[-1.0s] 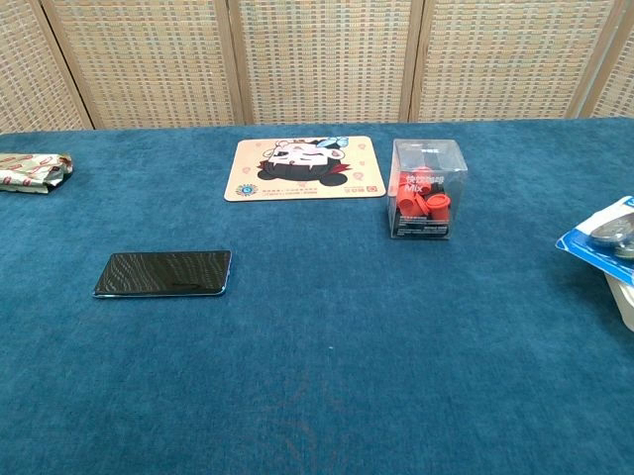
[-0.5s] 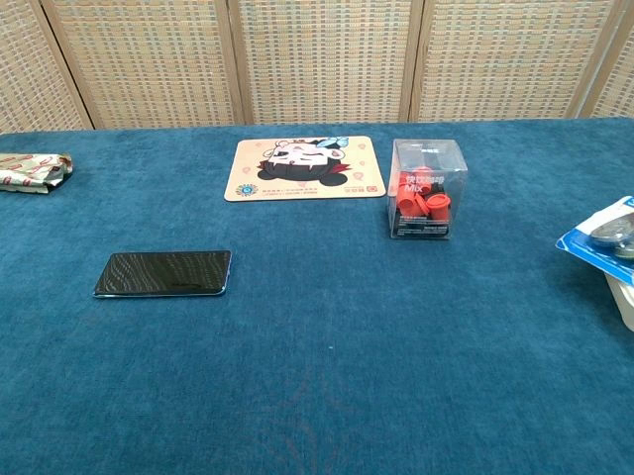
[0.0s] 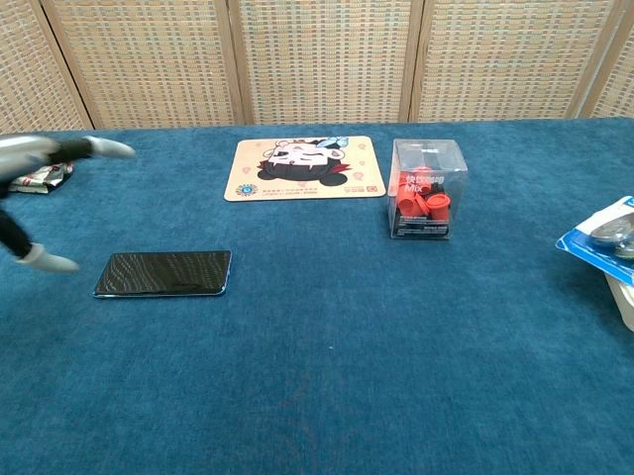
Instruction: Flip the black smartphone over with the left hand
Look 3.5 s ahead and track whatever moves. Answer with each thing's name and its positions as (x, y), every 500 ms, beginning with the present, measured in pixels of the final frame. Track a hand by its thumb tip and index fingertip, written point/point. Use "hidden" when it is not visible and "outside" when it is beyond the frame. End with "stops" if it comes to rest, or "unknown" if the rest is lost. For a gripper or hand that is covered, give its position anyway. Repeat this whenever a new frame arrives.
smartphone with black screen and blue back: (164, 274) (164, 274) (165, 274) (172, 273) (216, 256) (228, 245) (173, 268) (141, 289)
left robot hand: (76, 267)/(133, 152) (196, 294)/(227, 243) (209, 298)/(232, 247) (216, 297)/(238, 247) (247, 259)/(266, 206) (238, 234)/(255, 181) (153, 243)/(167, 160) (43, 219)/(56, 117)

